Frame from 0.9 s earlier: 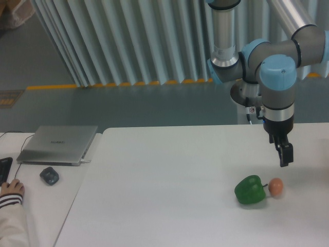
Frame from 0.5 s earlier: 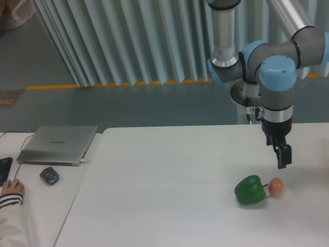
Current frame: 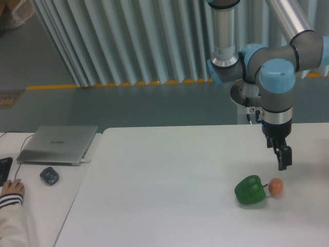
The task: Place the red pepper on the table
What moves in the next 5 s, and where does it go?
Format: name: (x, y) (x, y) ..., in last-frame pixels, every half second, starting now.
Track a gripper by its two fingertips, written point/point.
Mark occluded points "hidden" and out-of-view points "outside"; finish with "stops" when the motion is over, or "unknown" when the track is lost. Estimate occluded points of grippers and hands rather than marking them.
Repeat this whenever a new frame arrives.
gripper: (283, 169)/(272, 149) (293, 169)/(282, 150) (310, 166)/(299, 146) outside outside outside outside outside outside outside outside

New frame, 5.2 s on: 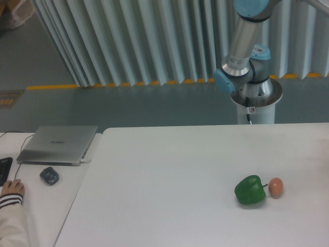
red pepper: hidden hidden (320, 153) (288, 167) (283, 186) (283, 196) (283, 200) (282, 201) (281, 201) (278, 204) (279, 205)
gripper: outside outside (322, 156)/(319, 153) (285, 166)/(282, 163) (285, 189)/(281, 186) (283, 199)/(280, 197) (284, 203)/(279, 199) (283, 206)/(278, 201) (283, 205)/(278, 200) (290, 209)/(272, 194) (295, 206)/(272, 188)

